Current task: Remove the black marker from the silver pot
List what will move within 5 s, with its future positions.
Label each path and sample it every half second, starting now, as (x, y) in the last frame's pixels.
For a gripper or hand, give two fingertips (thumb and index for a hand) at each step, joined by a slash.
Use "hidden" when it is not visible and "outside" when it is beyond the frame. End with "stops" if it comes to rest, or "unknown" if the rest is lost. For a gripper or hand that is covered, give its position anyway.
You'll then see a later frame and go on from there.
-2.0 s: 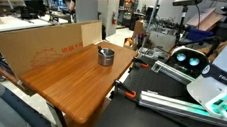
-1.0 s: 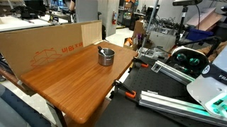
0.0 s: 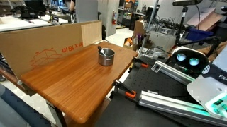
white VR controller: hidden hidden hidden (192, 26) hidden (217, 1) (215, 4) (211, 14) (206, 24) (204, 30) (201, 35)
operator's hand: outside outside outside (192, 28)/(188, 30) outside (215, 1)/(210, 1) (213, 4)/(208, 5) (208, 15)/(203, 17) (204, 25)/(199, 27) (202, 32)/(197, 34) (200, 37)/(195, 40)
gripper: outside outside outside outside outside outside outside (128, 13)/(128, 16) (121, 27)/(119, 30) (115, 37)/(112, 40) (110, 41)/(104, 45)

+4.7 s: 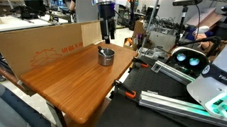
black and white marker: (104, 54) (104, 54) (104, 54) (105, 53) (105, 53) (106, 53) (106, 53) (103, 43) (101, 32) (111, 32) (115, 42)
white VR controller: (202, 32) (200, 37) (199, 37) (198, 37) (197, 37) (198, 35) (198, 32) (197, 26) (196, 21) (192, 32) (191, 38)
operator's hand: (200, 34)/(195, 36) (199, 40)/(194, 43) (198, 40)/(193, 43) (197, 40)/(192, 42) (196, 39)/(191, 41) (195, 37)/(191, 38) (195, 34)/(191, 35) (195, 28)/(190, 29) (194, 23)/(189, 25) (191, 34)/(187, 36) (191, 42)/(187, 44)
gripper: (113, 39)/(109, 43) (107, 43)/(101, 48) (105, 44)/(99, 50) (103, 46)/(100, 48) (103, 45)/(101, 47) (102, 45)/(100, 48) (101, 46)/(100, 47) (99, 41)/(98, 42) (98, 20)/(96, 20) (110, 24)/(108, 24) (112, 35)/(110, 36)

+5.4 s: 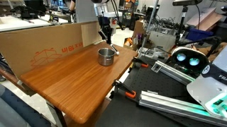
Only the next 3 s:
white VR controller: hidden hidden hidden (199, 35) (204, 26) hidden hidden
operator's hand: outside outside outside (198, 38)/(193, 40) (202, 27)/(197, 29) outside outside
gripper: (110, 43)/(108, 43) (108, 46)/(106, 47) (109, 44)/(104, 47) (108, 39)/(100, 43) (107, 28)/(98, 30) (109, 25)/(99, 27) (109, 25)/(99, 26)

